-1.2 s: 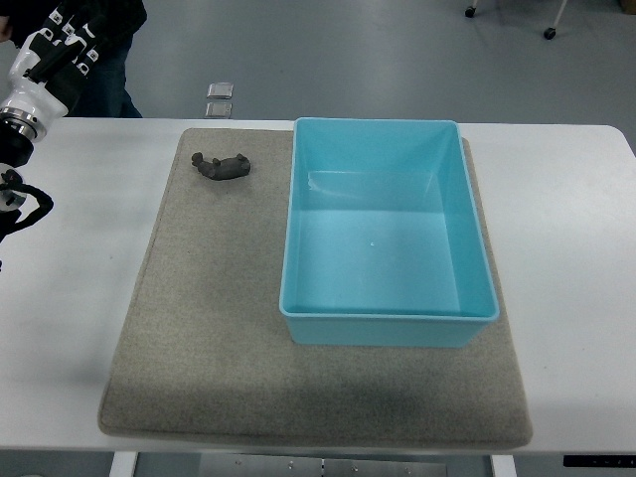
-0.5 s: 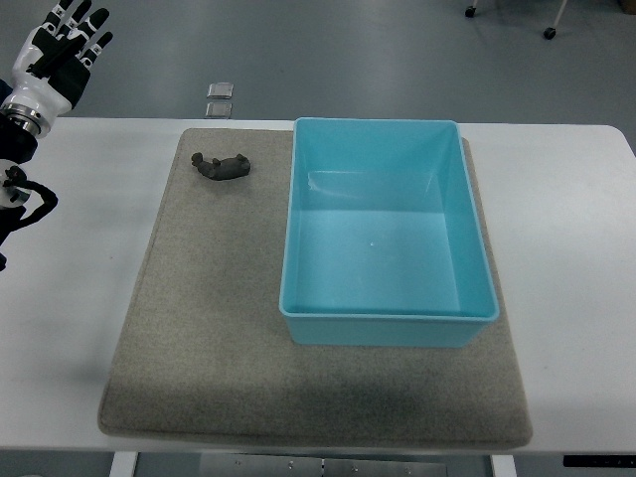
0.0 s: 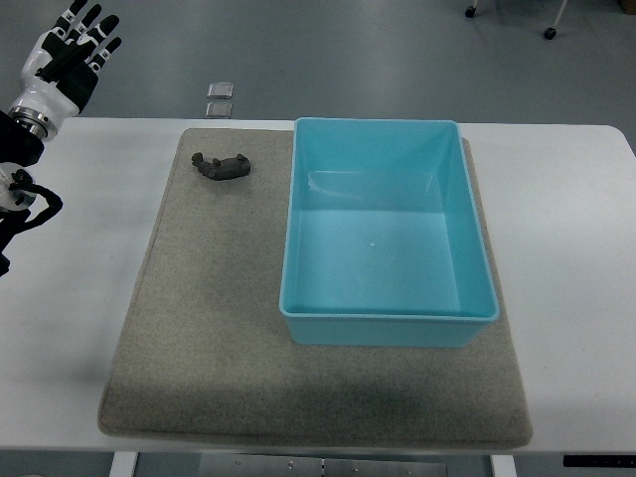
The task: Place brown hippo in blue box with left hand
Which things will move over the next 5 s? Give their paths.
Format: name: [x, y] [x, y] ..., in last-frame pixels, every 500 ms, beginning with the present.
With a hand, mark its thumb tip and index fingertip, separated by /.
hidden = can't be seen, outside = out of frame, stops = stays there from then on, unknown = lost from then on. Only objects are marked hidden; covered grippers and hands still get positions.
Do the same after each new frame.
brown toy hippo: [222, 167] [222, 167] [222, 167] [222, 167] [222, 167] [222, 167] [222, 167] [222, 167] [222, 167] [246, 142] [286, 98]
black and white robot hand: [93, 45]/[84, 0] [136, 85]/[136, 30] [178, 126]/[188, 60] [221, 166]/[240, 91] [223, 176]/[240, 113] [225, 182]/[242, 130] [227, 180]/[242, 142] [229, 181]/[243, 150] [231, 182]/[243, 155] [254, 157]/[269, 133] [294, 116]/[312, 89]

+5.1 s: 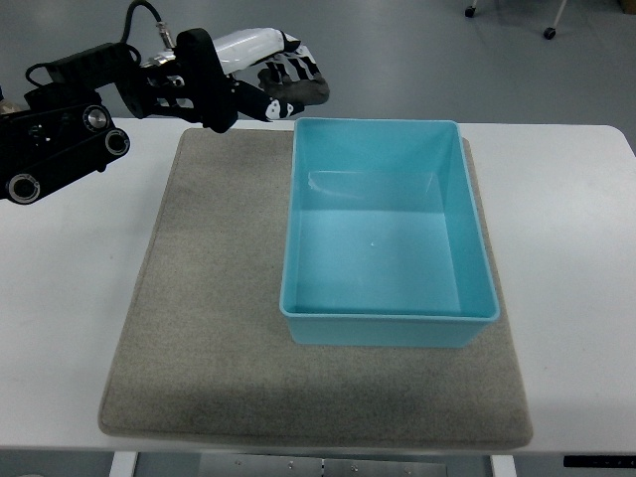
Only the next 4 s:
brown toy hippo: [295, 88] [321, 154] [347, 219] [363, 258] stops
black and white robot hand: [303, 107]/[322, 80] [324, 170]/[349, 145] [346, 233]/[377, 210] [348, 228]/[370, 201] [319, 119]/[310, 77] [256, 34]/[222, 0] [173, 19]/[131, 10] [150, 47]/[110, 33] [146, 61]/[107, 46]

